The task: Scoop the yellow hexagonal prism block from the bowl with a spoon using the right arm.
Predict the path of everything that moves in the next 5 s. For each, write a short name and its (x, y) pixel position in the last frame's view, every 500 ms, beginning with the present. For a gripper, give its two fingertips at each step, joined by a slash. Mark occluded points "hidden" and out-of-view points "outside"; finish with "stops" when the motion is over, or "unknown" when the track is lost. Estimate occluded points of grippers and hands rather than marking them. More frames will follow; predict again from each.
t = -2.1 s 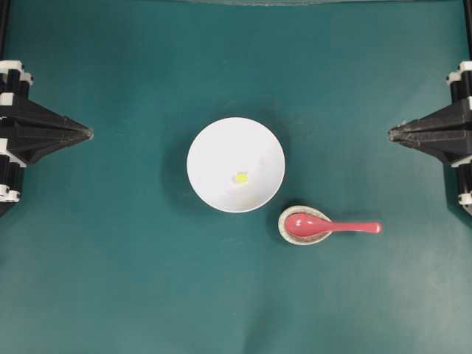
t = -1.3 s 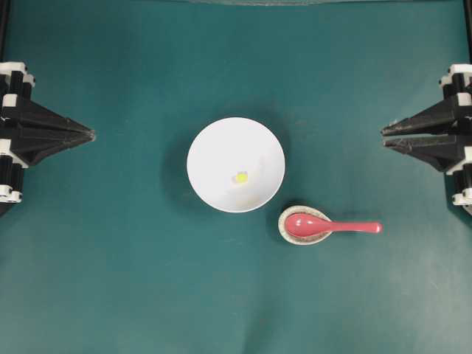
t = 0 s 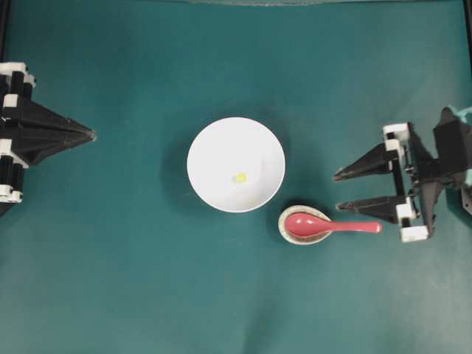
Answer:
red spoon: (327, 226) (327, 226) (327, 226) (327, 226) (327, 226) (327, 226) (327, 226) (327, 226) (326, 229) (317, 218) (304, 199)
robot's right gripper: (346, 216)/(339, 169) (339, 241)/(334, 197) (344, 247)/(340, 205) (346, 249)/(343, 207) (347, 245)/(344, 204) (346, 245)/(344, 205) (345, 243)/(343, 206) (345, 238)/(343, 210) (345, 239)/(343, 213) (340, 235)/(337, 207) (323, 202)/(322, 174)

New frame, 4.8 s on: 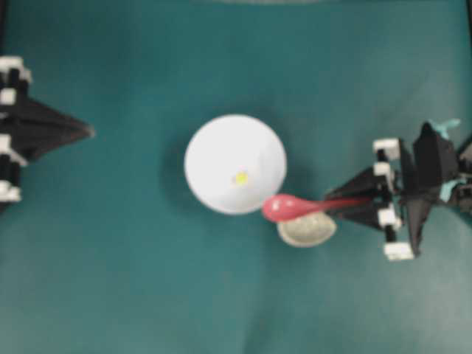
red spoon: (309, 206) (298, 192) (288, 178) (279, 172) (271, 170) (263, 168) (260, 171) (256, 172) (250, 168) (246, 164) (247, 161)
yellow hexagonal block: (241, 178) (241, 178) (241, 178) (240, 178) (238, 177) (237, 177) (235, 176) (232, 173) (225, 165) (214, 157) (213, 153)
robot's right gripper: (330, 219)/(328, 190) (318, 190)/(319, 163) (301, 181)/(303, 157) (284, 175)/(292, 152) (278, 174)/(286, 152) (269, 176)/(277, 154) (268, 185)/(276, 162) (262, 186)/(270, 163) (251, 177)/(259, 155) (247, 172)/(255, 149) (251, 172)/(259, 149)

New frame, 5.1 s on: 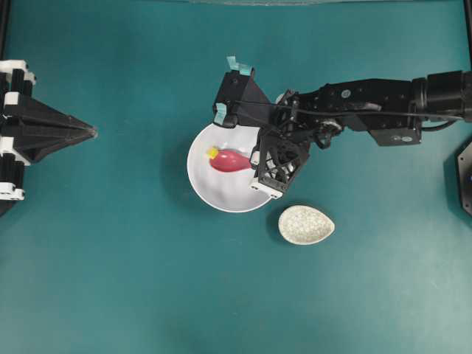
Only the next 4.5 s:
red spoon: (247, 161) (243, 159) (244, 159) (244, 159) (244, 159) (246, 155) (254, 145) (260, 138) (260, 138) (255, 135)
yellow hexagonal block: (212, 153) (208, 151) (220, 156) (219, 156) (219, 156) (220, 153) (224, 144) (229, 136) (229, 136) (224, 133)
robot's right gripper: (251, 171)/(259, 149) (248, 170)/(255, 148) (248, 169)/(255, 146) (248, 169)/(255, 146) (248, 169)/(255, 146) (246, 163)/(253, 140) (262, 154)/(268, 128) (271, 148)/(277, 120) (271, 148)/(277, 119) (266, 145)/(272, 116)

